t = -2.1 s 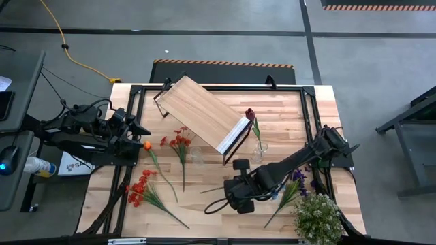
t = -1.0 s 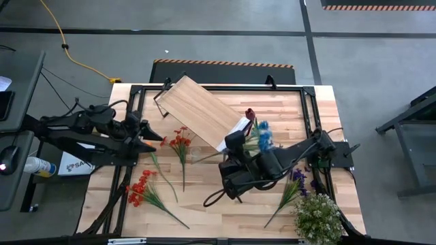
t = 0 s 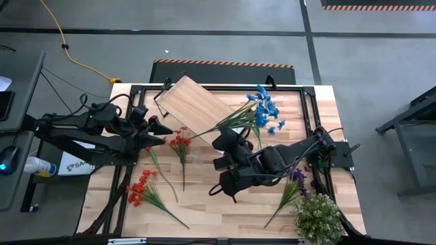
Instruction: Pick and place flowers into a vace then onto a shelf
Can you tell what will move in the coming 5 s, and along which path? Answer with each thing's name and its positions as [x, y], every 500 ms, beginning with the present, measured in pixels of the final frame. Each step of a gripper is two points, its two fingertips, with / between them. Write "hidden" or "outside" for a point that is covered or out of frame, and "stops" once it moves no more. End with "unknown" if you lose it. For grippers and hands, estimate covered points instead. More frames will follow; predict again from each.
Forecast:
blue flower bunch: [248, 114] [237, 112] [230, 113] [225, 110] [220, 108] [219, 108] [217, 112] stops
robot's left gripper: [173, 133]/[165, 142] [182, 133]/[175, 142] [189, 136]/[183, 143] [190, 138]/[183, 145] [191, 138]/[185, 146] [191, 138]/[186, 146] [191, 141]/[186, 148] [192, 148]/[190, 153] [190, 147]/[189, 150] stops
robot's right gripper: [221, 123]/[221, 123] [210, 126]/[210, 126] [204, 132]/[204, 132] [199, 128]/[199, 128] [196, 127]/[196, 127] [195, 129]/[195, 129] [195, 133]/[195, 133] stops

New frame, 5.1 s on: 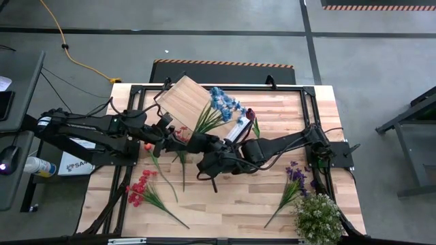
blue flower bunch: [217, 112] [218, 110] [214, 99] [201, 81] [185, 70] [176, 69] [175, 72] [169, 73] [170, 74] [172, 76] [175, 77]
robot's left gripper: [189, 147]/[189, 148] [190, 143]/[190, 144] [192, 135]/[192, 136] [187, 120]/[187, 121] [180, 113]/[179, 115] [176, 116]/[175, 118] [181, 121]/[180, 123] [178, 124]/[177, 126] [183, 128]/[182, 130] [182, 124]/[181, 127] [183, 121]/[182, 124]
robot's right gripper: [195, 133]/[194, 133] [197, 135]/[194, 134] [202, 142]/[198, 140] [209, 142]/[206, 139] [225, 118]/[228, 112] [214, 120]/[217, 110] [199, 119]/[199, 109] [191, 112]/[191, 103] [183, 112]/[183, 103] [184, 116]/[183, 108] [184, 119]/[183, 111]

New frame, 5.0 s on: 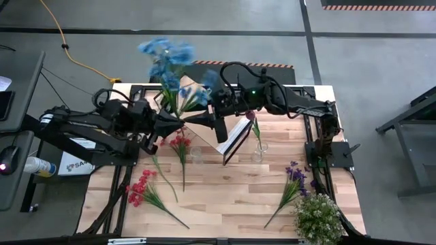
blue flower bunch: [175, 77] [179, 77] [182, 77] [188, 77] [195, 77] [227, 68] [270, 67] [305, 69] [331, 59] [360, 39] [379, 30]
robot's left gripper: [183, 121]/[182, 124] [188, 123]/[187, 125] [188, 123]/[187, 125] [188, 123]/[187, 126] [189, 117]/[182, 134] [185, 117]/[178, 135] [187, 119]/[181, 136] [187, 119]/[181, 135] [187, 119]/[181, 135] [187, 119]/[181, 135] [187, 115]/[182, 131]
robot's right gripper: [184, 119]/[183, 111] [180, 122]/[178, 114] [179, 120]/[178, 115] [179, 118]/[179, 118] [184, 113]/[184, 113] [218, 98]/[218, 98] [259, 95]/[259, 95] [285, 98]/[285, 98] [299, 89]/[299, 89] [317, 75]/[317, 75] [331, 65]/[331, 65]

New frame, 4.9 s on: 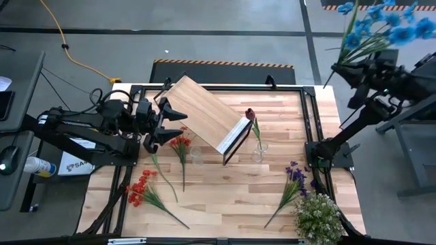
blue flower bunch: [377, 32] [385, 28] [387, 34] [367, 55] [348, 74] [338, 86] [329, 97] [320, 105] [308, 108] [301, 109] [294, 112]
robot's left gripper: [187, 116]/[182, 132] [190, 113]/[187, 128] [194, 112]/[192, 127] [193, 110]/[193, 124] stops
robot's right gripper: [328, 67]/[328, 67] [339, 62]/[339, 62] [341, 68]/[341, 68] [329, 84]/[329, 84] [312, 101]/[312, 101] [301, 111]/[301, 111] [294, 120]/[294, 120] [287, 128]/[287, 128] [279, 131]/[279, 131] [275, 130]/[275, 130] [269, 132]/[269, 132]

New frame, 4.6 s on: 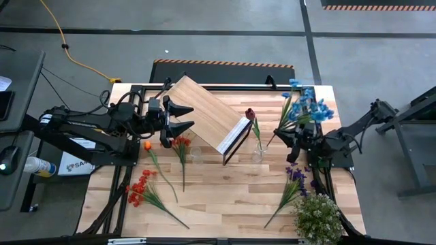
blue flower bunch: [300, 110] [293, 113] [290, 115] [286, 118] [277, 127] [269, 136] [269, 143] stops
robot's left gripper: [193, 109]/[193, 123] [193, 109]/[193, 123] [193, 109]/[193, 123] [193, 109]/[193, 123] [193, 109]/[194, 123] [193, 109]/[194, 123] [193, 109]/[194, 123] [193, 109]/[194, 123] [193, 109]/[194, 123] [194, 111]/[194, 125] [199, 138]/[193, 149]
robot's right gripper: [273, 131]/[273, 131] [269, 132]/[269, 132] [266, 134]/[266, 134] [265, 136]/[266, 134] [262, 142]/[264, 139] [261, 151]/[263, 146] [263, 160]/[264, 154] [267, 158]/[267, 152] [271, 158]/[271, 153] [283, 160]/[283, 155] [298, 161]/[299, 157]

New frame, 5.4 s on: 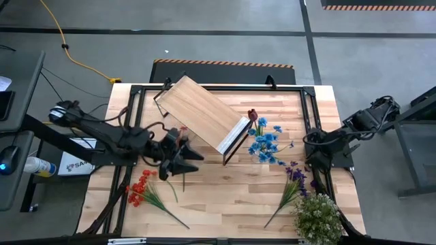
robot's left gripper: [204, 159]/[198, 170] [198, 173]/[193, 184] [197, 175]/[192, 187] [198, 169]/[195, 180] [199, 164]/[197, 175] stops
robot's right gripper: [305, 164]/[306, 160] [297, 172]/[297, 168] [299, 195]/[299, 190] [309, 200]/[306, 192] [305, 201]/[301, 194] [301, 200]/[297, 193] [304, 193]/[299, 188] [308, 189]/[303, 183] [302, 187]/[297, 182] [301, 195]/[295, 190] [298, 194]/[291, 189]

